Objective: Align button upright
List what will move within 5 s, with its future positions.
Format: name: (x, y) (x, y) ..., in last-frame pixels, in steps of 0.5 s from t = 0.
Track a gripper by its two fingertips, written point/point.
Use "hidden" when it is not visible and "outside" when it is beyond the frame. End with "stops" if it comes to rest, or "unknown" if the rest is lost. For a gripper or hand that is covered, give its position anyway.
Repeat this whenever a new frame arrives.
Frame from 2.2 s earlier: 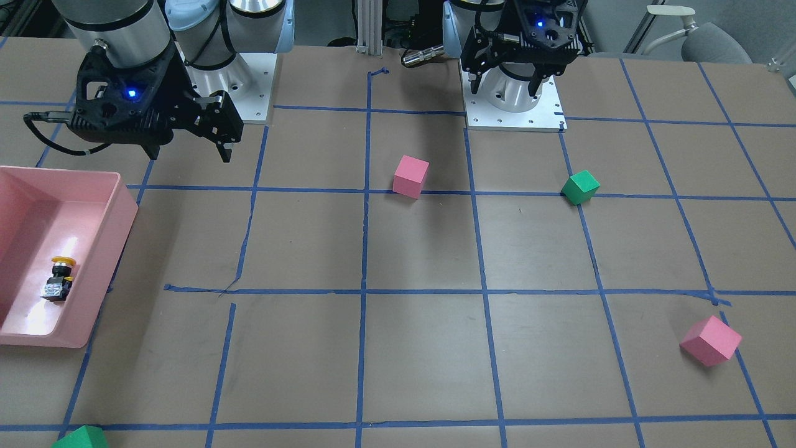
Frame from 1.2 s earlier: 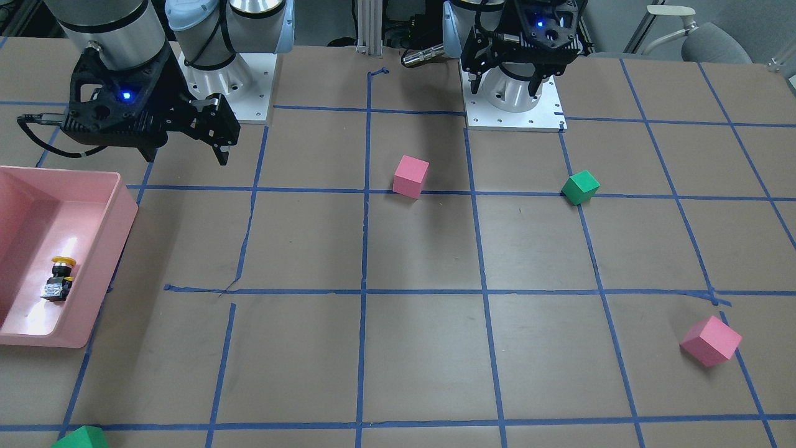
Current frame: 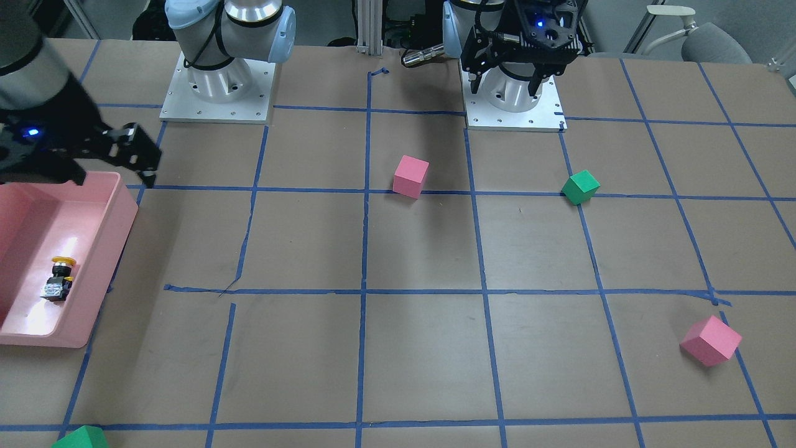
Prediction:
yellow-capped black push button: (58, 279) (58, 279) (58, 279) (58, 279) (58, 279) (54, 279) (51, 279) (31, 276) (31, 278) (112, 292) (193, 307)
robot's right gripper: (151, 183)/(87, 181) (64, 221)/(3, 219) (41, 256)/outside (48, 261)/outside (57, 266)/(6, 261) (68, 264)/(22, 258) (68, 264)/(39, 260) (47, 266)/(26, 263) (20, 252)/outside (18, 246)/outside (163, 282)/(138, 280)

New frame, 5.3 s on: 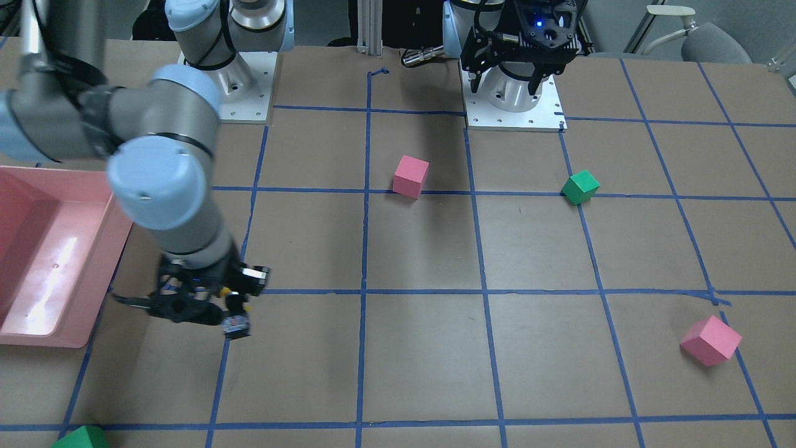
yellow-capped black push button: (234, 315) (295, 320) (355, 326) (378, 326) stops
robot's right gripper: (244, 294)/(220, 291) (341, 304)/(320, 300) (373, 309)/(354, 304) (383, 308)/(364, 302) (396, 306)/(359, 296) (354, 282)/(306, 270) (248, 237)/(195, 225) (218, 175)/(160, 163) (220, 159)/(161, 149) (220, 163)/(160, 157) (217, 165)/(158, 159)

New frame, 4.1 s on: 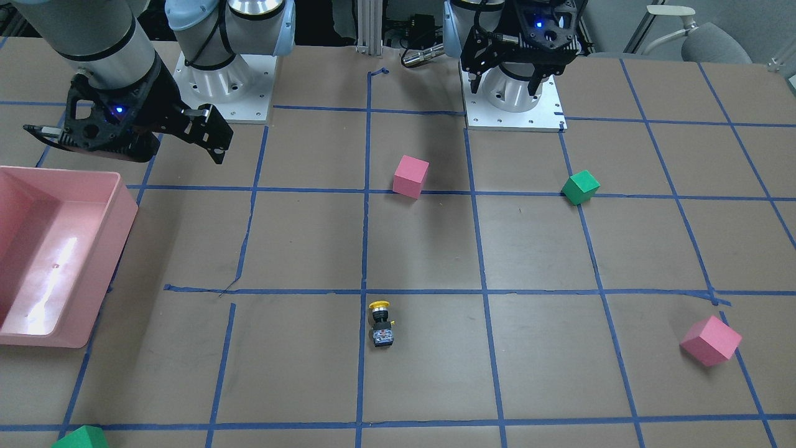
robot's left gripper: (528, 90)/(476, 89) (528, 90)/(476, 89) (528, 90)/(476, 89) (528, 90)/(475, 89) (527, 91)/(475, 90) (523, 97)/(472, 96) (502, 121)/(454, 118) (464, 156)/(417, 153) (439, 177)/(388, 169) (429, 179)/(375, 172) (413, 191)/(363, 193)
robot's right gripper: (220, 158)/(161, 150) (218, 164)/(158, 158) (218, 165)/(160, 159) (220, 165)/(161, 159) (219, 165)/(160, 159) (221, 166)/(162, 161) (221, 168)/(163, 163) (219, 170)/(160, 164) (219, 171)/(160, 165) (214, 175)/(154, 169) (212, 174)/(152, 168)

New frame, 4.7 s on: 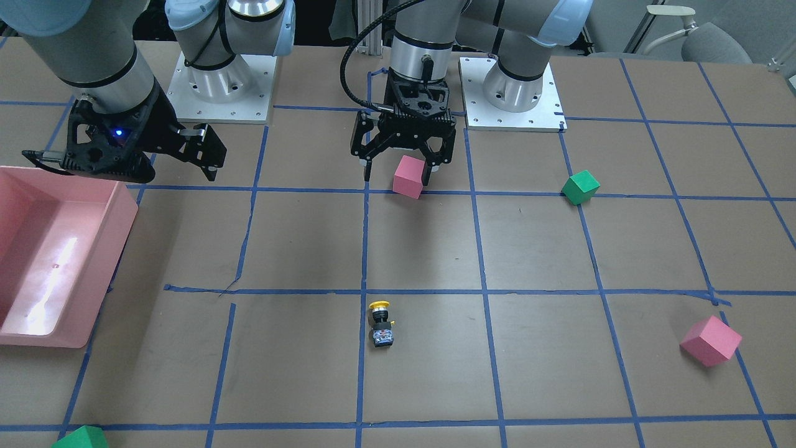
robot's left gripper: (422, 181)/(369, 178) (410, 203)/(361, 207) (397, 238)/(349, 242) (389, 267)/(344, 269) (383, 274)/(338, 275) (381, 285)/(335, 285) (400, 302)/(353, 302) (400, 313)/(355, 314) (397, 315)/(360, 316) (390, 319)/(370, 320) (394, 309)/(374, 311)

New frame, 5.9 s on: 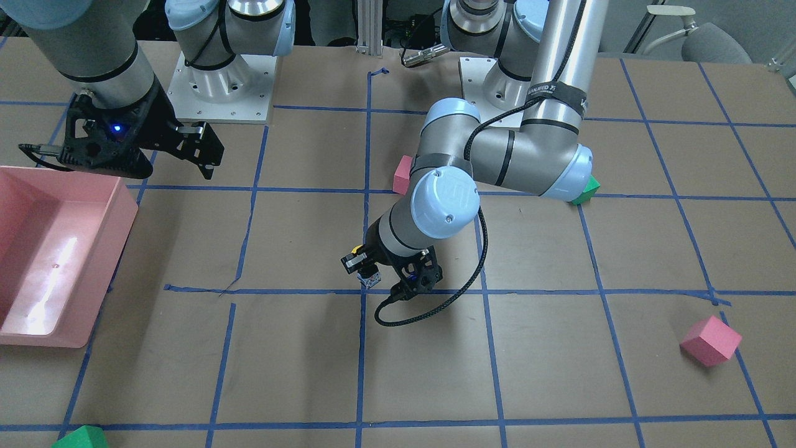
yellow-capped black push button: (366, 268) (363, 272) (360, 277) stops
robot's left gripper: (369, 256)/(353, 265) (360, 267)/(345, 277) (363, 267)/(348, 277) (366, 267)/(348, 278) (404, 259)/(365, 280) (481, 193)/(430, 200) (556, 151)/(492, 147) (578, 169)/(513, 163) (580, 170)/(514, 161) (577, 160)/(511, 151) (580, 158)/(516, 155)

